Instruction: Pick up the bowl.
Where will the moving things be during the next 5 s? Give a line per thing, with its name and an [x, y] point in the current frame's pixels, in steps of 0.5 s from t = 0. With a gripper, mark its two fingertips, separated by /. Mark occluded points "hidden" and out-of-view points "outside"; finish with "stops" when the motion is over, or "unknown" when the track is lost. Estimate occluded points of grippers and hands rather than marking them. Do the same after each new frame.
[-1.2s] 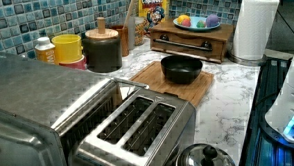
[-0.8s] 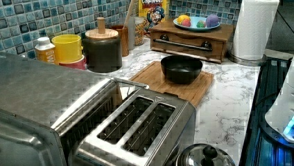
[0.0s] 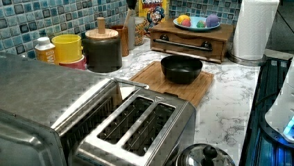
black bowl: [181, 69] [181, 69] [181, 69] [181, 69] [181, 69] [181, 69] [181, 69] [181, 69] [180, 68] [177, 67] [176, 66]
robot gripper: [132, 10]/[145, 7] [158, 23]/[170, 21] [168, 33]/[179, 31] [173, 42]/[183, 40] [182, 44]/[192, 42] [191, 49]/[201, 47] [194, 57]/[203, 55] [192, 61]/[201, 59] [191, 61]/[198, 59] [190, 59]/[194, 58] [190, 59]/[192, 58]

